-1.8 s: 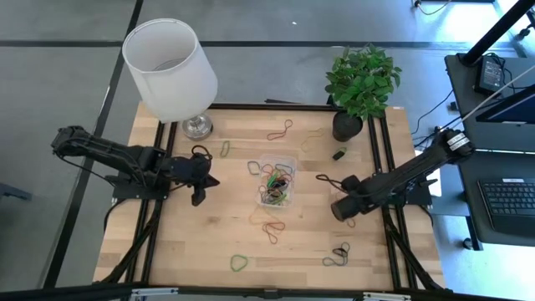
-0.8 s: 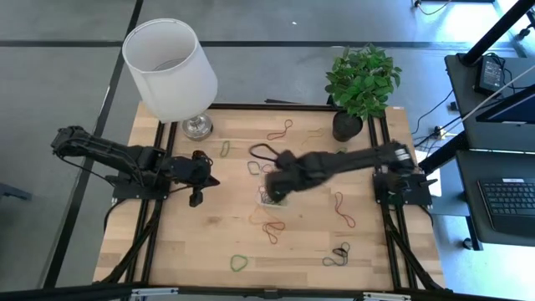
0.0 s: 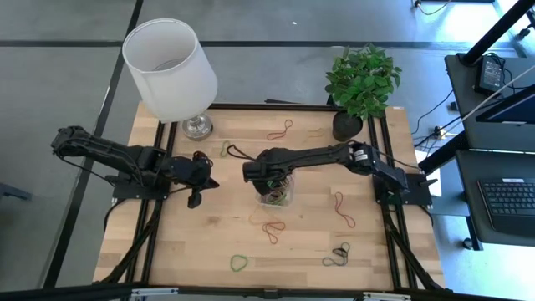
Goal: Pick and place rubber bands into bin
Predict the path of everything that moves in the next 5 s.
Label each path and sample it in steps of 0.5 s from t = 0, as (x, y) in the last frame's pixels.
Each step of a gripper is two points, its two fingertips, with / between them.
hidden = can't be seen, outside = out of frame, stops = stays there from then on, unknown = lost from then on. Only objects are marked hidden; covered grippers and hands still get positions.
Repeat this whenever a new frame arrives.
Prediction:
green rubber band: (239, 263) (239, 263) (239, 263) hidden hidden hidden hidden hidden hidden hidden (275, 190)
robot's left gripper: (219, 186)/(219, 186) (218, 187)/(218, 187) (223, 201)/(223, 201) (236, 223)/(236, 223) (240, 247)/(240, 248) (236, 250)/(239, 258) (231, 255)/(234, 262) (242, 250)/(242, 250) (268, 199)/(268, 199) (280, 183)/(280, 183) (279, 181)/(279, 185)
robot's right gripper: (279, 175)/(280, 174) (276, 177)/(282, 173) (289, 191)/(292, 187) (322, 215)/(323, 212) (337, 218)/(338, 216) (337, 224)/(338, 221) (337, 224)/(338, 222) (337, 224)/(338, 222) (337, 224)/(337, 222) (335, 221)/(336, 219) (334, 217)/(335, 215)

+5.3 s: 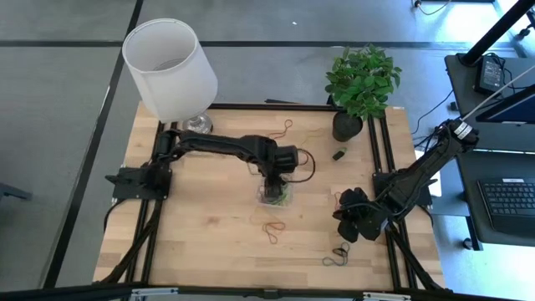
robot's left gripper: (277, 176)/(278, 183) (268, 186)/(269, 190) (256, 218)/(256, 218) (232, 206)/(232, 206) (221, 199)/(221, 199) (214, 198)/(214, 198) (220, 194)/(220, 194) (220, 188)/(220, 188) (223, 179)/(223, 179) stops
robot's right gripper: (333, 217)/(334, 215) (333, 218)/(333, 216) (329, 226)/(329, 226) (341, 246)/(341, 244) (339, 255)/(341, 247) (339, 254)/(339, 253) (320, 226)/(320, 226) (289, 187)/(289, 187) (272, 171)/(272, 171) (272, 169)/(273, 166) (274, 170)/(276, 165)

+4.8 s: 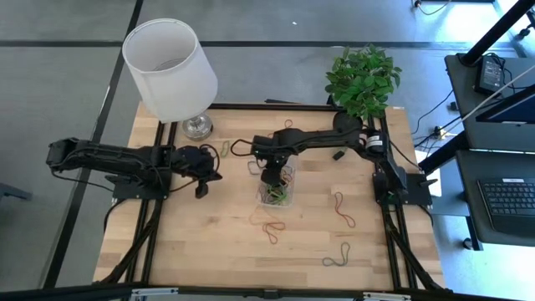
small blue rubber band: (253, 168) (253, 168) (253, 168) (253, 168) (253, 168) (253, 168) (253, 168) hidden hidden hidden (277, 181)
robot's left gripper: (223, 178)/(223, 178) (222, 181)/(222, 181) (220, 188)/(220, 188) (221, 180)/(221, 180) (226, 164)/(227, 167) (247, 153)/(248, 162) (254, 160)/(254, 168) (244, 160)/(244, 160) (265, 149)/(265, 149) (276, 171)/(276, 171) (276, 172)/(276, 172)
robot's right gripper: (272, 169)/(274, 165) (274, 164)/(276, 161) (295, 159)/(295, 159) (313, 164)/(313, 164) (325, 176)/(325, 176) (323, 174)/(323, 174) stops

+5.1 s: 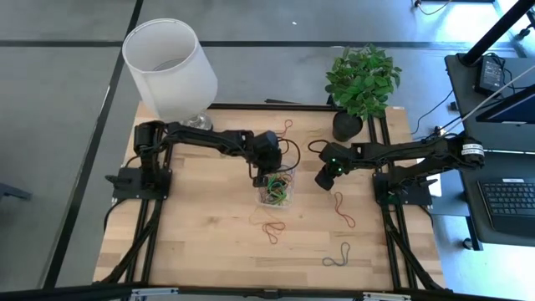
long red rubber band: (344, 211) (344, 211) (344, 211) (344, 211) (344, 211) (344, 211) (342, 211) (332, 223) stops
robot's left gripper: (276, 172)/(276, 172) (277, 166)/(276, 172) (277, 140)/(278, 145) (265, 152)/(265, 153) (233, 165)/(233, 165) (223, 180)/(223, 180) stops
robot's right gripper: (319, 173)/(320, 173) (319, 173)/(320, 173) (320, 173)/(320, 172) (328, 185)/(328, 185) (341, 208)/(342, 208) (342, 214)/(349, 210) (341, 217)/(342, 217) (328, 224)/(328, 224) (328, 220)/(331, 218) (327, 224)/(336, 217) (333, 222)/(338, 218)

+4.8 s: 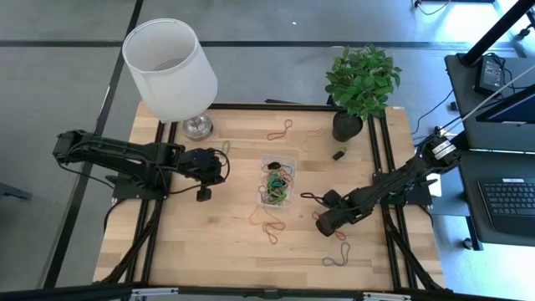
long red rubber band: (329, 226) (329, 224) hidden hidden (275, 177) (275, 181) stops
robot's left gripper: (225, 182)/(225, 182) (225, 180)/(225, 180) (228, 178)/(228, 178) (228, 179)/(228, 179) (228, 179)/(228, 179) (228, 179)/(228, 179) (228, 182)/(228, 182) (236, 197)/(236, 197) (250, 210)/(250, 211) (252, 208)/(257, 213) (254, 216)/(255, 216)
robot's right gripper: (330, 224)/(338, 218) (334, 219)/(335, 219) (323, 215)/(323, 214) (295, 191)/(295, 191) (277, 172)/(277, 172) (278, 178)/(280, 176) (285, 187)/(289, 182) (315, 207)/(315, 206) (341, 220)/(342, 218) (346, 223)/(346, 221) (344, 226)/(344, 224)

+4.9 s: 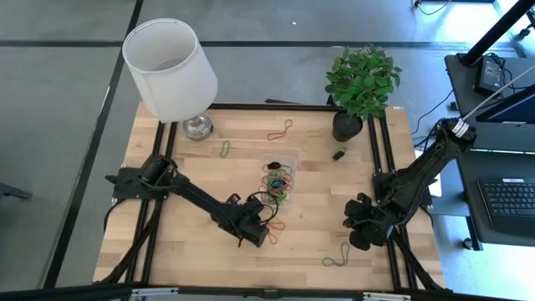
yellow-orange rubber band: (264, 218) (263, 224) (262, 228) hidden hidden hidden hidden (277, 186) stops
robot's left gripper: (254, 213)/(256, 216) (252, 227)/(252, 227) (263, 213)/(263, 213) (276, 179)/(276, 179) (278, 177)/(278, 177) (282, 184)/(283, 187) (267, 176)/(269, 183) (245, 194)/(245, 194) (228, 191)/(228, 192) stops
robot's right gripper: (344, 226)/(344, 224) (344, 226)/(344, 224) (343, 225)/(343, 223) (339, 226)/(340, 224) (339, 226)/(340, 224) (338, 228)/(338, 226) (340, 231)/(340, 231) (343, 253)/(343, 253) (336, 273)/(335, 264) (336, 269)/(336, 264) (325, 258)/(325, 258)

